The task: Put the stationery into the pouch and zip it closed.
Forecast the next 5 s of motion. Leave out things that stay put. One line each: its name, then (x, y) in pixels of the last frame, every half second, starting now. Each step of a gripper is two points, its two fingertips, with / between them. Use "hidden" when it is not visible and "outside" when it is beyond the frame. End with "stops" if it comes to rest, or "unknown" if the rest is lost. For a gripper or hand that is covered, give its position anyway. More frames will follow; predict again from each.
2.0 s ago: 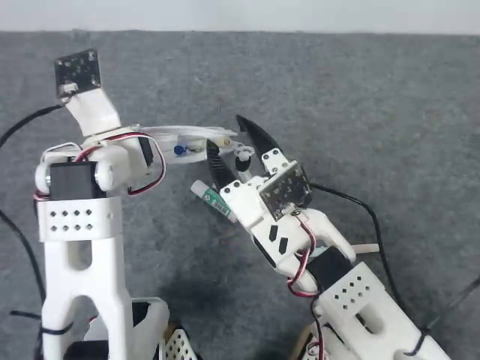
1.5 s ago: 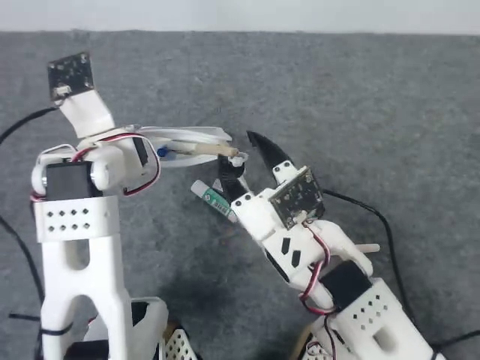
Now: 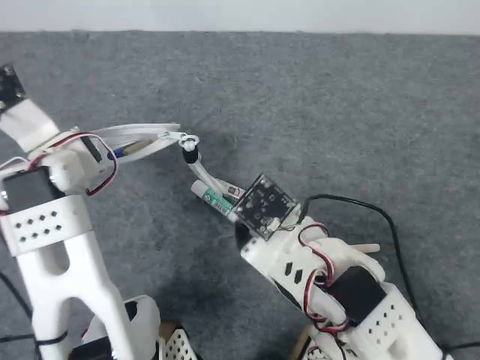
translucent zipper pouch: (133, 142) (133, 142) (133, 142) (133, 142) (138, 140) (142, 138) (169, 141) (175, 142) stops
beige pen: (137, 147) (137, 147) (137, 147) (137, 147) (141, 144) (145, 142) (174, 145) (181, 146) stops
blue-capped pen: (124, 151) (124, 151) (124, 151) (124, 151) (127, 149) (130, 148) (158, 148) (165, 148) stops
pale pink pen: (332, 251) hidden hidden hidden hidden hidden hidden (293, 200) (291, 185) (273, 189) (255, 175)
left gripper: (86, 153)/(92, 148) (86, 153)/(92, 148) (86, 153)/(92, 148) (86, 153)/(92, 148) (91, 152)/(97, 147) (95, 150)/(101, 146) (119, 150)/(125, 146) (125, 150)/(131, 146) stops
right gripper: (239, 223)/(253, 211) (255, 231)/(270, 218) (271, 238)/(286, 226) (287, 246)/(303, 234) (288, 238)/(302, 228) (289, 230)/(300, 221) (286, 212)/(297, 204) (278, 190)/(291, 182) (274, 172)/(289, 166) (256, 178)/(270, 171) (239, 167)/(253, 155)

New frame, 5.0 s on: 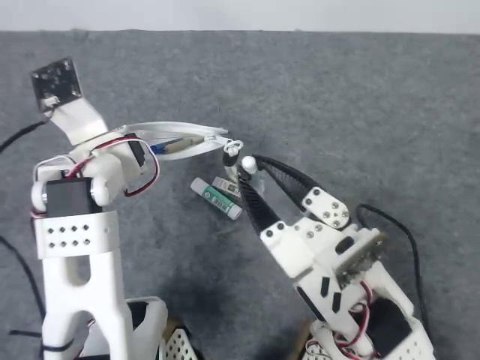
translucent zipper pouch: (175, 141) (175, 142) (175, 142) (175, 142) (175, 143) (176, 147) (175, 151) (149, 145) (124, 140) (109, 139) (109, 139)
beige pen: (181, 145) (181, 145) (181, 146) (181, 146) (180, 147) (174, 150) (167, 155) (147, 148) (125, 144) (111, 143) (111, 143)
blue-capped pen: (165, 147) (165, 148) (165, 148) (165, 148) (165, 148) (160, 149) (152, 152) (126, 151) (103, 152) (91, 155) (91, 155)
pale pink pen: (255, 175) (231, 158) (203, 150) (187, 138) (194, 133) (184, 146) (169, 160) (153, 150) (132, 143) (117, 141) (117, 141)
left gripper: (126, 150)/(132, 146) (127, 151)/(133, 147) (127, 151)/(133, 148) (127, 151)/(133, 148) (127, 151)/(133, 148) (124, 152)/(130, 148) (120, 154)/(126, 150) (98, 155)/(104, 151) (78, 157)/(84, 152) (67, 158)/(72, 153) (67, 158)/(72, 153)
right gripper: (239, 167)/(253, 155) (215, 153)/(229, 138) (185, 145)/(198, 130) (169, 129)/(181, 116) (178, 120)/(190, 111) (170, 147)/(186, 129) (159, 178)/(178, 151) (189, 172)/(211, 148) (210, 172)/(233, 151) (216, 185)/(236, 167) (219, 199)/(238, 181)

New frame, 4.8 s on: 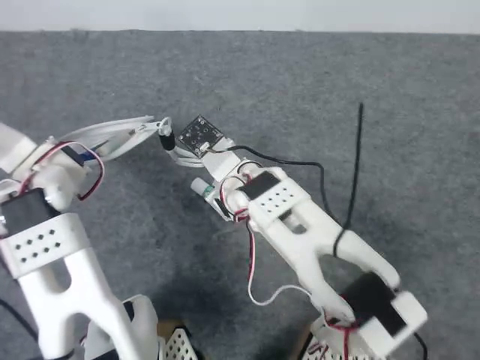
translucent zipper pouch: (109, 139) (109, 139) (109, 139) (109, 139) (88, 141) (83, 141) stops
beige pen: (111, 143) (111, 143) (111, 143) (111, 143) (91, 145) (85, 146) stops
blue-capped pen: (91, 155) (91, 155) (91, 155) (91, 155) (75, 157) (71, 158) stops
pale pink pen: (117, 141) (117, 141) (117, 141) (117, 141) (97, 141) (91, 142) stops
green and white glue stick: (216, 198) (218, 197) (220, 196) (222, 194) (222, 195) hidden (229, 197) (241, 200) (245, 211) (246, 223) (242, 223)
left gripper: (67, 158)/(72, 153) (67, 158)/(72, 153) (66, 158)/(71, 153) (66, 158)/(71, 153) (49, 162)/(54, 157) (44, 164)/(49, 158) stops
right gripper: (217, 198)/(237, 180) (221, 201)/(239, 183) (224, 203)/(240, 186) (227, 206)/(241, 189) (224, 208)/(239, 191) (225, 208)/(239, 193) (231, 210)/(243, 196) (241, 212)/(253, 200) (240, 217)/(254, 204) (234, 221)/(249, 207) (230, 223)/(245, 208)

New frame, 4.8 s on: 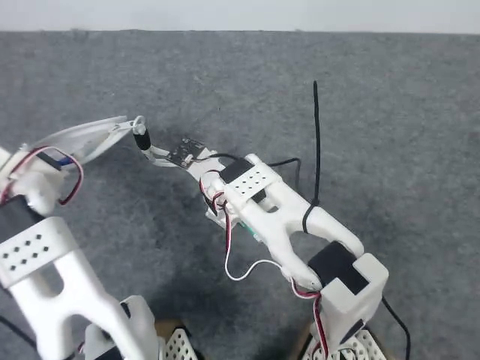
translucent zipper pouch: (83, 141) (83, 141) (91, 139) (127, 137) (160, 142) stops
beige pen: (85, 146) (85, 146) (92, 143) (121, 141) (149, 144) stops
blue-capped pen: (71, 158) (71, 158) (77, 156) (107, 153) (133, 153) stops
pale pink pen: (91, 142) (91, 142) (98, 139) (131, 138) (159, 143) stops
green and white glue stick: (245, 223) (239, 224) (240, 229) (257, 208) (260, 201) (247, 160) (218, 167) (196, 178) (186, 182) (185, 156) (181, 157)
left gripper: (44, 164)/(49, 158) (44, 164)/(49, 158) (52, 161)/(57, 156) (87, 157)/(93, 152) (113, 154)/(119, 150) stops
right gripper: (231, 221)/(247, 206) (227, 226)/(243, 211) (232, 232)/(244, 219) (247, 208)/(259, 196) (248, 194)/(264, 184) (230, 158)/(253, 145) (200, 162)/(222, 147) (177, 175)/(197, 158) (165, 184)/(182, 164) (167, 157)/(186, 140) (164, 156)/(179, 141)

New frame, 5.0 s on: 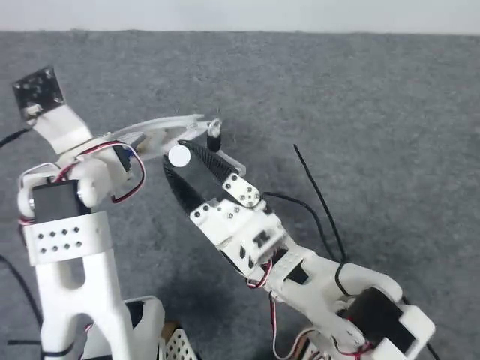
translucent zipper pouch: (159, 139) (160, 140) (160, 141) (161, 141) (162, 142) (163, 142) (150, 146) (125, 148) (104, 153) (89, 156) (89, 156)
beige pen: (147, 142) (147, 144) (147, 145) (147, 147) (150, 149) (155, 151) (149, 151) (133, 153) (111, 156) (92, 158) (92, 158)
blue-capped pen: (133, 153) (133, 153) (133, 153) (133, 153) (134, 153) (135, 152) (124, 153) (101, 156) (82, 161) (65, 166) (65, 166)
green and white glue stick: (181, 157) (163, 150) (159, 141) (163, 138) (161, 142) (151, 151) (138, 151) (120, 154) (98, 159) (79, 163) (79, 163)
left gripper: (113, 154)/(119, 150) (113, 154)/(119, 150) (113, 154)/(119, 150) (113, 154)/(119, 150) (115, 154)/(121, 150) (115, 155)/(121, 151) (103, 155)/(109, 151) (78, 159)/(84, 155) (58, 166)/(63, 160) (43, 171)/(49, 166) (43, 171)/(49, 166)
right gripper: (164, 156)/(179, 141) (147, 153)/(161, 132) (144, 143)/(159, 125) (150, 139)/(165, 123) (157, 142)/(174, 123) (168, 151)/(190, 128) (181, 157)/(203, 133) (201, 167)/(224, 149) (205, 173)/(228, 158) (213, 188)/(234, 170) (215, 196)/(233, 178)

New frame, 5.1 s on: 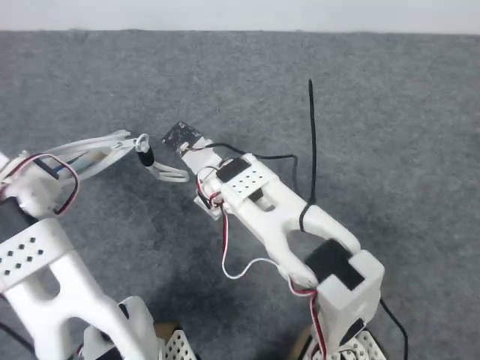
small eraser in printed sleeve: hidden hidden hidden hidden hidden hidden (230, 199) (238, 207) (237, 220) (236, 223) (237, 226)
right gripper: (215, 197)/(233, 179) (220, 199)/(236, 182) (220, 199)/(234, 183) (220, 198)/(233, 184) (220, 197)/(231, 185) (219, 196)/(230, 186) (221, 196)/(232, 189) (228, 203)/(241, 196) (226, 215)/(242, 208) (224, 219)/(240, 211) (226, 220)/(239, 214)

